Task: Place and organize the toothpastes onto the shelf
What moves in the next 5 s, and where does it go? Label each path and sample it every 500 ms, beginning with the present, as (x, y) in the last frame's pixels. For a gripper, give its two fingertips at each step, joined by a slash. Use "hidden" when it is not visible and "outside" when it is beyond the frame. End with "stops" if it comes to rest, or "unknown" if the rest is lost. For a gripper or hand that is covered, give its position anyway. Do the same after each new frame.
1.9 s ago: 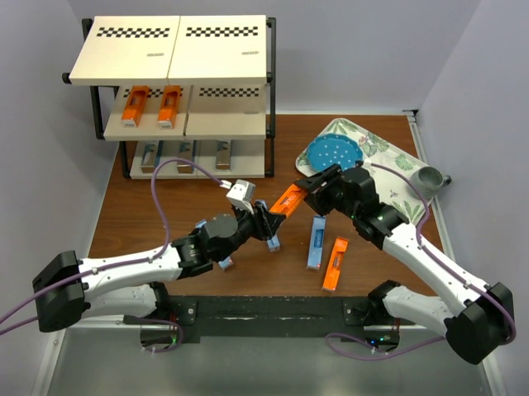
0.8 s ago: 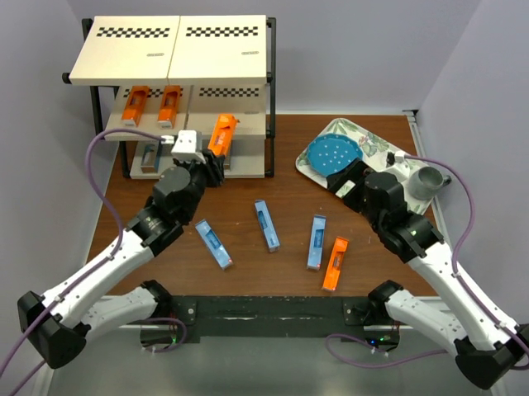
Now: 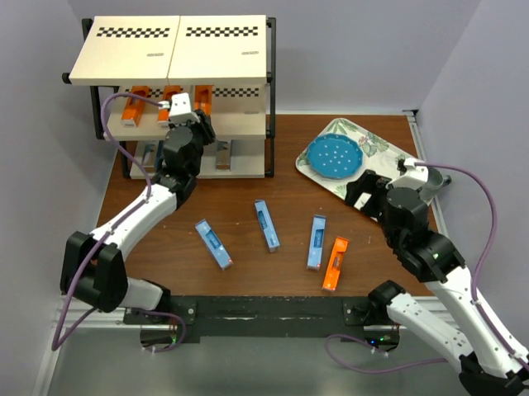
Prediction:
robot's left gripper: (196, 117)/(207, 116) (196, 113)/(208, 112) (194, 115)/(213, 114) (190, 117)/(208, 115) (200, 123)/(211, 123) (198, 120)/(208, 119) (192, 118)/(208, 116) (170, 117)/(201, 115) (143, 145)/(179, 147) (160, 167)/(193, 174) (178, 171)/(208, 181)
robot's right gripper: (349, 183)/(380, 191) (349, 188)/(380, 194) (349, 188)/(381, 194) (349, 188)/(380, 194) (349, 189)/(380, 195) (348, 189)/(380, 195) (348, 189)/(380, 195) (344, 196)/(376, 203) (336, 229)/(366, 237) (334, 235)/(353, 241) (332, 244)/(348, 250)

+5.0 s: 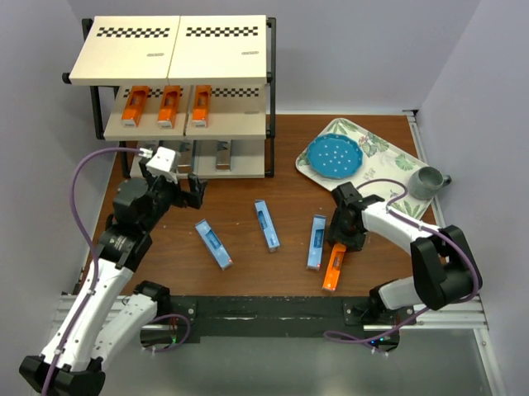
orange toothpaste box: (335, 264) (336, 265) (331, 243) (326, 234) (325, 227) (324, 225) (319, 218) (274, 179) (240, 136) (233, 106) (239, 101)
robot's left gripper: (176, 170)/(206, 180) (231, 187)/(256, 204) (287, 210)/(308, 235) (308, 229)/(327, 257) (310, 226)/(328, 247) (315, 231)/(323, 239) (311, 229)/(320, 237) (269, 196)/(279, 200) (226, 147)/(236, 147) (227, 123)/(237, 122) (231, 116)/(241, 116)
robot's right gripper: (331, 244)/(348, 250) (337, 243)/(348, 247) (337, 217)/(348, 223) (332, 212)/(341, 219) (332, 207)/(341, 214) (331, 206)/(339, 213) (325, 191)/(347, 209) (347, 175)/(375, 189) (356, 180)/(385, 193) (356, 187)/(387, 197) (357, 193)/(389, 202)

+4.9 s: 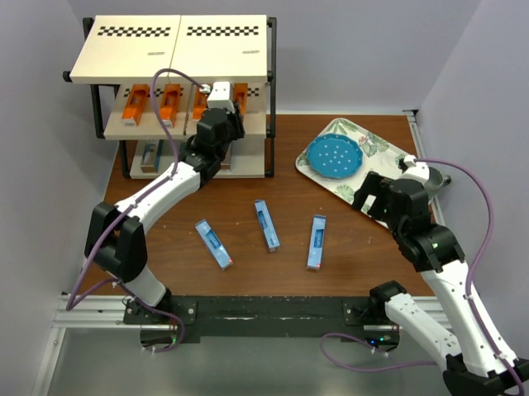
robot's left gripper: (230, 116)/(240, 116) (227, 116)/(246, 116) (223, 117)/(240, 116) (231, 124)/(244, 124) (235, 122)/(245, 122) (237, 116)/(247, 116) (222, 119)/(249, 118) (205, 174)/(236, 169) (206, 239)/(235, 230) (207, 260)/(232, 248) (213, 259)/(229, 251)
robot's right gripper: (357, 193)/(389, 202) (358, 193)/(390, 202) (358, 194)/(389, 203) (357, 196)/(389, 205) (357, 196)/(389, 205) (358, 196)/(390, 205) (358, 196)/(389, 205) (355, 196)/(386, 204) (346, 204)/(376, 211) (341, 209)/(372, 214) (341, 210)/(371, 214)

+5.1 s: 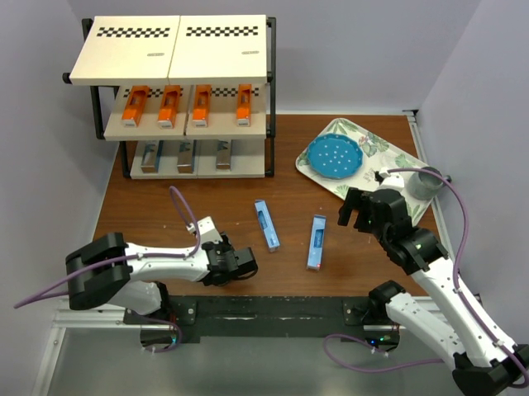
blue toothpaste box: hidden (222, 227) (198, 156) (173, 84) (138, 25) (114, 32) (121, 50) (121, 50) (120, 50) (103, 45) (99, 45)
robot's left gripper: (214, 259)/(228, 252) (222, 245)/(232, 240) (219, 178)/(232, 177) (211, 73)/(226, 75) (140, 53)/(155, 52) (108, 55)/(125, 54) (98, 55)/(129, 54) (102, 69)/(128, 67) (107, 66)/(122, 65) (91, 61)/(106, 60) (81, 61)/(107, 60)
robot's right gripper: (341, 210)/(371, 214) (341, 209)/(371, 214) (339, 207)/(369, 212) (338, 202)/(368, 207) (338, 198)/(369, 203) (338, 196)/(369, 201) stops

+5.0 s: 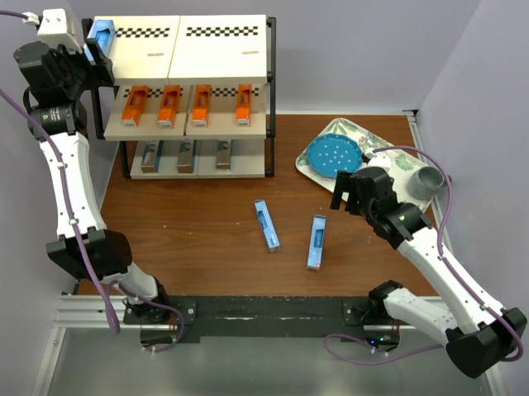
blue toothpaste box: (266, 225) (266, 225) (266, 225) (266, 225) (266, 225) (266, 225) (267, 228) (273, 229) (279, 208) (283, 206) (283, 202)
robot's left gripper: (80, 61)/(109, 60) (62, 63)/(105, 61) (124, 116)/(161, 118) (189, 186)/(215, 189) (190, 211)/(215, 211) (191, 214)/(216, 214) (194, 215)/(218, 216) (206, 211)/(228, 215) (232, 198)/(252, 206) (257, 203)/(279, 213) (265, 206)/(283, 211)
robot's right gripper: (335, 196)/(365, 199) (334, 196)/(365, 199) (328, 199)/(357, 202) (307, 209)/(334, 211) (261, 207)/(285, 203) (247, 216)/(266, 209) (251, 217)/(263, 213) (269, 208)/(278, 209) (282, 183)/(289, 189) (290, 188)/(295, 196) (294, 182)/(298, 191)

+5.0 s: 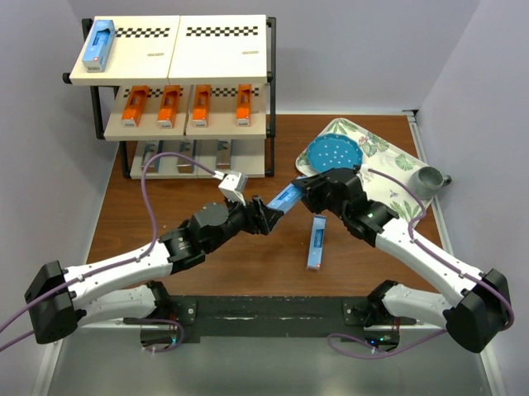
blue toothpaste box: (283, 202) (283, 200) (287, 179) (271, 116) (217, 44) (151, 34) (147, 42) stops
robot's left gripper: (264, 206)/(282, 211) (273, 207)/(282, 210) (272, 198)/(282, 202) (259, 131)/(272, 136) (205, 60)/(220, 62) (138, 53)/(153, 52) (132, 57)/(146, 56) (139, 57)/(153, 57) (138, 57)/(152, 56) (125, 52)/(159, 50) (93, 52)/(138, 54)
robot's right gripper: (294, 182)/(298, 191) (295, 179)/(298, 189) (298, 170)/(309, 193) (330, 168)/(351, 183) (341, 177)/(370, 187) (334, 180)/(366, 185) (332, 180)/(364, 183) (331, 181)/(363, 183) (331, 181)/(363, 183) (332, 181)/(364, 184) (335, 184)/(367, 188)

